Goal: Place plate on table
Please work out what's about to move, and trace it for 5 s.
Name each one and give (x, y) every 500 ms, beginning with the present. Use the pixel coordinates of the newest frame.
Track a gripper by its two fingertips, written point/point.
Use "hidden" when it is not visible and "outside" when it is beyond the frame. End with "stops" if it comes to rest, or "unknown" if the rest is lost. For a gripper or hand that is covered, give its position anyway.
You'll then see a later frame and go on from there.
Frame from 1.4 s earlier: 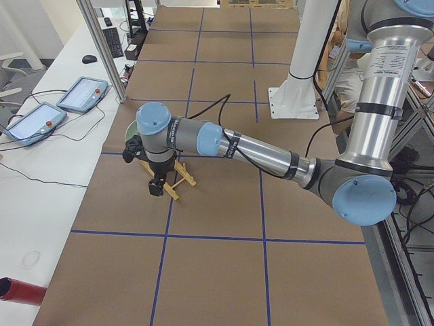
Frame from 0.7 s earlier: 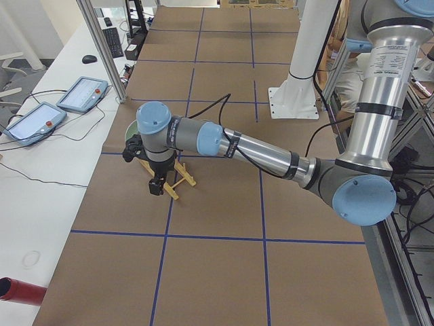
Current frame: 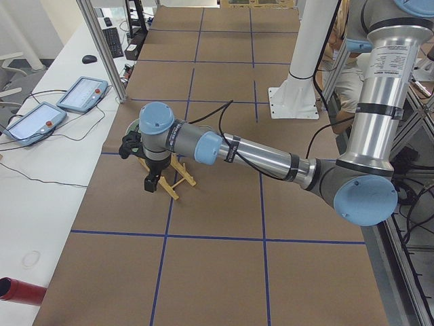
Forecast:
black robot gripper: (149, 192)/(153, 188) (148, 171)/(152, 167) (147, 151)/(152, 147) (146, 130)/(151, 126) (145, 134)/(150, 130) (144, 137)/(149, 133) (145, 137)/(149, 133) (145, 136)/(148, 134) (145, 134)/(147, 132) (145, 130)/(147, 128) (146, 124)/(148, 122)

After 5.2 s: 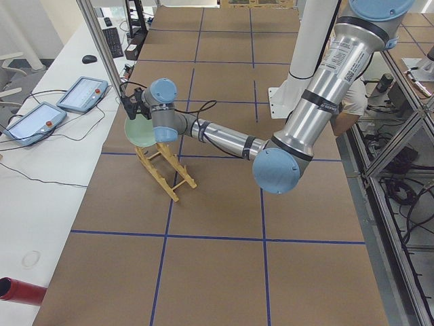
pale green plate: (142, 130) (150, 120) (158, 111) (172, 109) (191, 113) (209, 118) (217, 125) stops
black robot gripper: (147, 120)/(149, 118) (154, 110)/(156, 108) (160, 99)/(162, 98) (171, 97)/(173, 96) (185, 103)/(187, 101) (198, 108)/(200, 106) (206, 116)/(209, 114) (207, 112)/(210, 106) (173, 130)/(177, 125) (133, 151)/(138, 148) (126, 172)/(132, 170)

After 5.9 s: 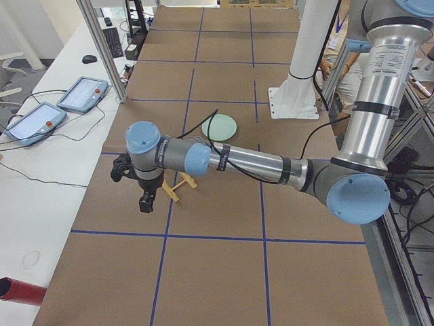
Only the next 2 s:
black robot gripper: (144, 213)/(150, 210) (152, 218)/(157, 215) (158, 222)/(163, 219) (161, 224)/(165, 221) (163, 225)/(167, 223)

